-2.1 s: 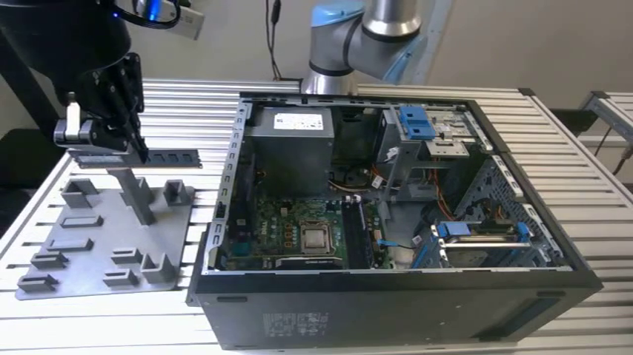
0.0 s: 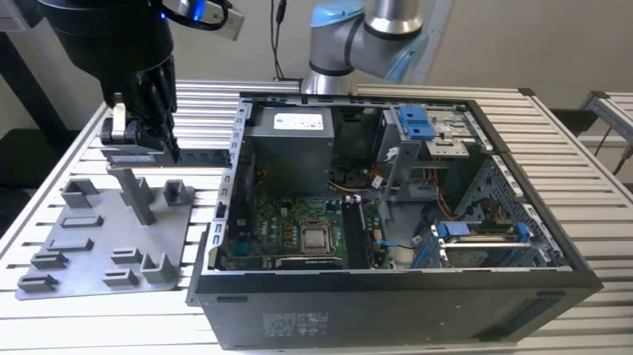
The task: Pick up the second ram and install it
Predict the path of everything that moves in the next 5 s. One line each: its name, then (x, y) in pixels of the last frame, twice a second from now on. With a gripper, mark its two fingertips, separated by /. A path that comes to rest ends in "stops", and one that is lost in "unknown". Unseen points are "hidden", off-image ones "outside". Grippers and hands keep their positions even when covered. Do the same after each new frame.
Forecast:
RAM stick: (167, 159) (180, 159) (193, 159) (206, 159) (219, 159) (232, 159) (246, 159) (260, 159) (273, 159) (286, 158) (298, 158)
gripper: (170, 160)/(169, 163) (180, 160)/(179, 163) (194, 160)/(194, 163) (208, 160)/(207, 163) (221, 160)/(221, 162) (235, 159)/(234, 162) (248, 159)/(248, 162) (261, 159)/(261, 162) (274, 159)/(274, 162) (286, 159)/(286, 162) (298, 159)/(298, 162)

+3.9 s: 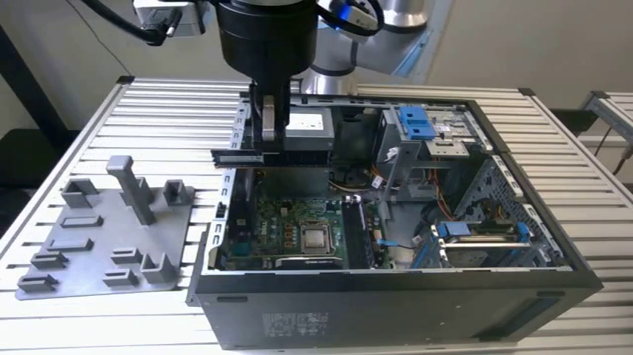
RAM stick: (271, 159) (283, 159) (295, 158) (307, 158) (319, 158) (334, 158) (348, 158) (358, 159) (373, 159) (382, 159) (388, 159)
gripper: (271, 159)/(271, 162) (283, 159)/(283, 162) (296, 159)/(296, 162) (308, 159)/(309, 161) (322, 158)/(322, 161) (335, 158)/(335, 161) (348, 158)/(349, 161) (360, 158)/(361, 161) (372, 158)/(373, 161) (380, 158)/(381, 160) (389, 158)/(390, 160)

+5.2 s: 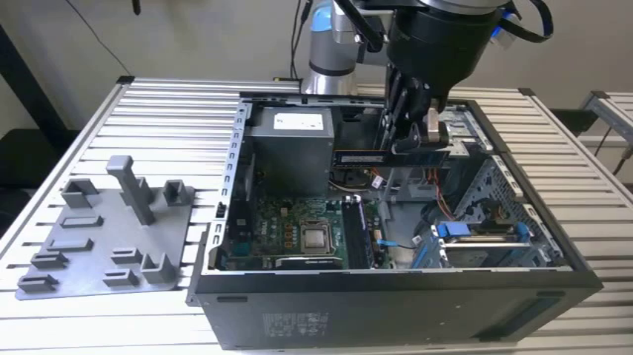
RAM stick: (391, 159) (389, 153) (388, 148) (386, 142) (385, 138) (384, 134) (382, 130) (381, 126) stops
gripper: (390, 158)/(391, 160) (390, 157)/(391, 160) (388, 152)/(389, 154) (385, 144)/(386, 146) (382, 135)/(383, 137) (380, 128)/(381, 130) (378, 123)/(379, 125) stops

